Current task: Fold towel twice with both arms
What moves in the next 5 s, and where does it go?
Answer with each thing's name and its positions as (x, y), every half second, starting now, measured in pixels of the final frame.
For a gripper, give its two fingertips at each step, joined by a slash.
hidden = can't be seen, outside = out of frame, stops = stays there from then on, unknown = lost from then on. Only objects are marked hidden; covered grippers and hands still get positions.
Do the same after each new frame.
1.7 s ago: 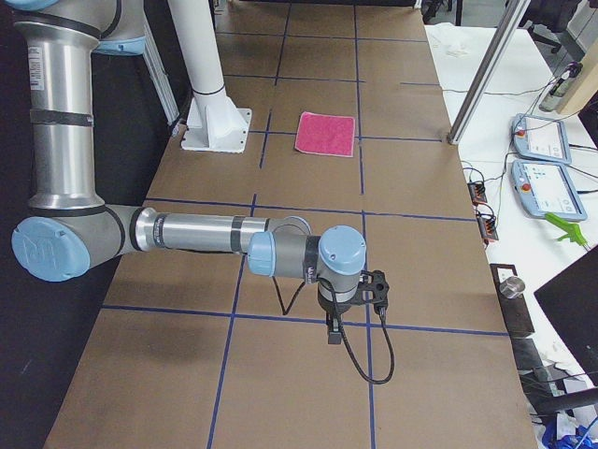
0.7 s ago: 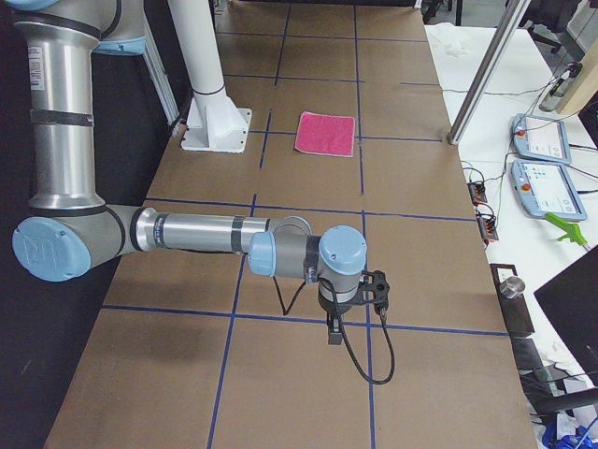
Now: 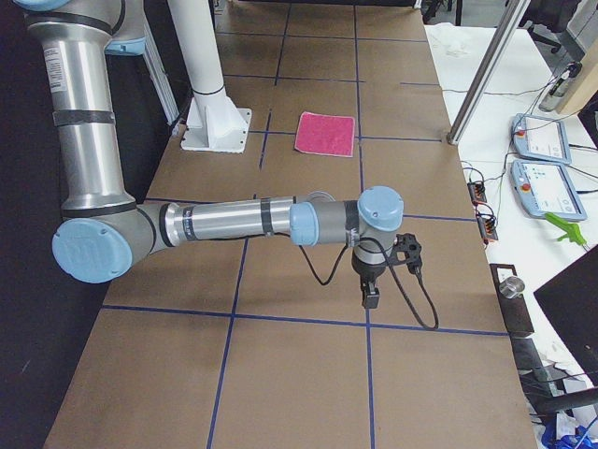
robot's left gripper: outside/(361, 2) (371, 24)/(371, 33) (362, 57)/(364, 67) (343, 83)/(344, 94) (325, 95)/(325, 107) (318, 95)/(318, 107) (312, 98)/(315, 110) (302, 102)/(309, 115) stops
robot's right gripper: (360, 272)/(365, 304) (379, 211)/(383, 236) (361, 162)/(361, 182) (336, 150)/(336, 168) (317, 144)/(318, 161) (306, 141)/(306, 157) (303, 142)/(301, 158) (299, 144)/(292, 159) (296, 146)/(288, 160) (295, 145)/(287, 159) (303, 143)/(294, 157)

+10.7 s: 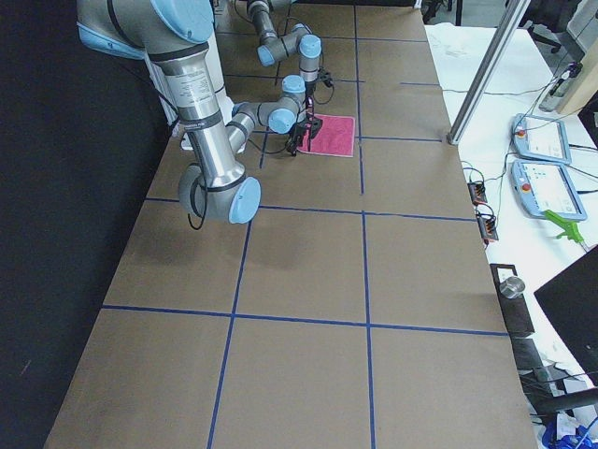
robot's left gripper: (304, 114)/(304, 114) (304, 113)/(304, 114) (304, 113)/(304, 114) (304, 113)/(304, 113) (309, 112)/(309, 112) (314, 109)/(314, 109) (317, 109)/(317, 109) (323, 110)/(323, 111) (327, 109)/(327, 110) stops
robot's right gripper: (300, 145)/(293, 155) (298, 148)/(297, 150) (297, 148)/(297, 149) (298, 148)/(298, 148) (303, 148)/(303, 148) (308, 146)/(308, 146) (314, 143)/(314, 143) (319, 147)/(319, 147) (322, 149)/(322, 149) (322, 148)/(322, 148) (324, 144)/(324, 144)

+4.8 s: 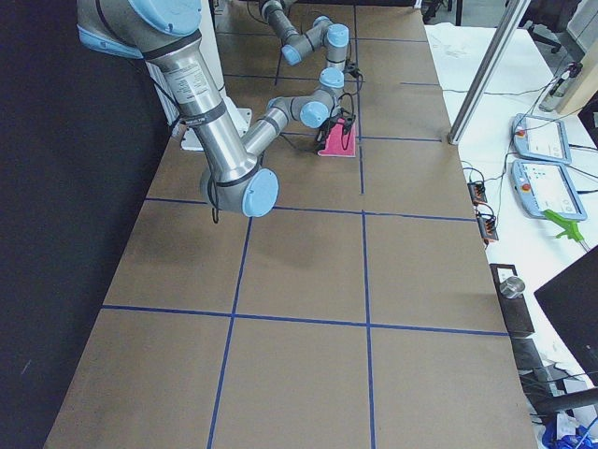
robot's left gripper: (330, 109)/(330, 109) (333, 110)/(333, 110) (336, 112)/(337, 112) (344, 111)/(344, 111) (348, 110)/(348, 110) (348, 110)/(351, 112) (348, 103)/(362, 110) (352, 88)/(365, 95) (346, 79)/(355, 86) (335, 96)/(341, 104) (332, 103)/(337, 110)
robot's right gripper: (323, 145)/(323, 145) (327, 144)/(327, 144) (334, 143)/(334, 143) (340, 143)/(340, 144) (343, 146)/(343, 146) (344, 148)/(344, 149) (355, 146)/(349, 154) (374, 147)/(364, 163) (368, 162)/(360, 180) (364, 169)/(357, 187) (364, 170)/(356, 189)

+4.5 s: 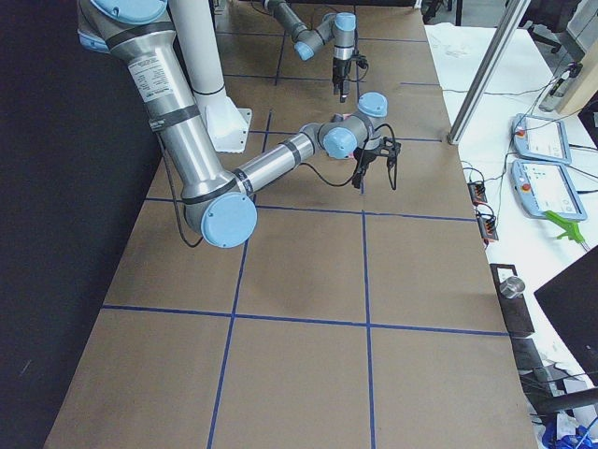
robot's left gripper: (336, 95)/(341, 103) (332, 103)/(337, 110) (335, 110)/(338, 114) (336, 113)/(338, 116) (335, 115)/(337, 118) (333, 116)/(335, 119) (333, 117)/(335, 118) (334, 118)/(334, 118) (336, 118)/(336, 118) (338, 117)/(339, 117) (344, 123)/(344, 123)

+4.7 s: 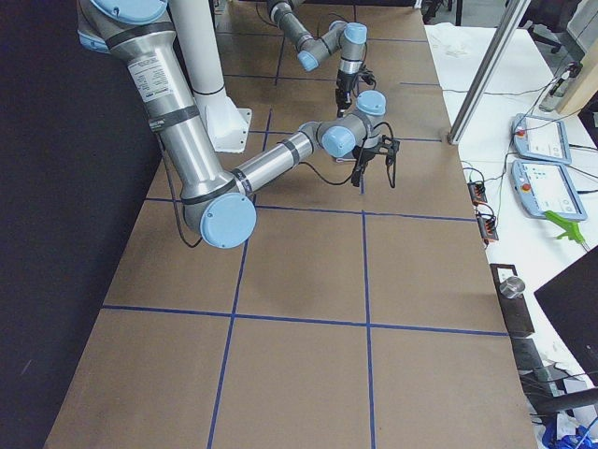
robot's left gripper: (340, 118)/(340, 118) (345, 125)/(345, 125) (348, 132)/(348, 132) (345, 137)/(345, 137) (339, 143)/(339, 143) (339, 144)/(339, 145) (338, 145)/(338, 147) (339, 135)/(343, 147) (353, 101)/(357, 111) (365, 54)/(365, 64) (369, 18)/(366, 27)
robot's right gripper: (364, 167)/(356, 185) (364, 166)/(356, 185) (365, 167)/(357, 185) (363, 168)/(356, 187) (361, 172)/(353, 191) (360, 173)/(352, 192) (357, 173)/(349, 192) (357, 170)/(349, 190) (364, 168)/(356, 188) (369, 185)/(366, 208) (348, 227)/(351, 254)

